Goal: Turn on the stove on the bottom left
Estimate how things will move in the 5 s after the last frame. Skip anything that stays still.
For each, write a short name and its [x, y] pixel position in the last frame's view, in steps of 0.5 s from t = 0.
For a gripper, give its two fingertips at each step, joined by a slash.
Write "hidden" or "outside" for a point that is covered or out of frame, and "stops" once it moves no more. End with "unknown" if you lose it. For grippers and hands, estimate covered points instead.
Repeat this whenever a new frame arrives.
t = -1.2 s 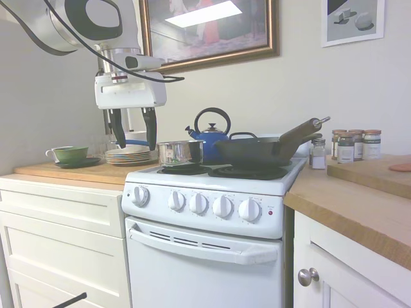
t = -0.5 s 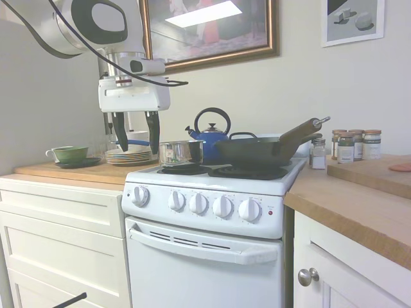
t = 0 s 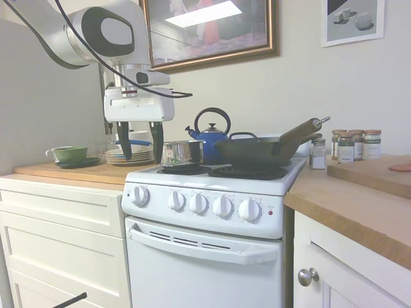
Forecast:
gripper: [156, 159]/[132, 157] [164, 165]/[141, 162] [179, 176]/[156, 172] [182, 179]/[161, 176] [179, 178]/[166, 176] [176, 181]/[174, 181] [177, 186]/[177, 186] [177, 191]/[177, 191] [178, 191]/[178, 191] [176, 191]/[176, 191] [174, 190]/[174, 190]

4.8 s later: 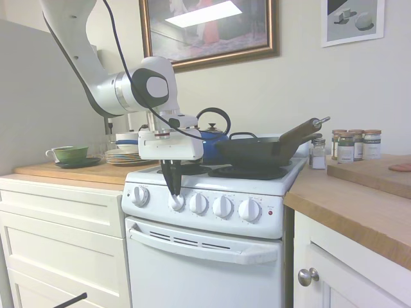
gripper: [175, 190]/[175, 190] [172, 190]/[172, 190] [171, 192]/[171, 192] [168, 199]/[168, 199] [169, 205]/[169, 205] [168, 204]/[168, 204] [161, 199]/[161, 199] [158, 193]/[158, 193] [155, 192]/[155, 192] [157, 189]/[152, 188] [160, 189]/[146, 187]

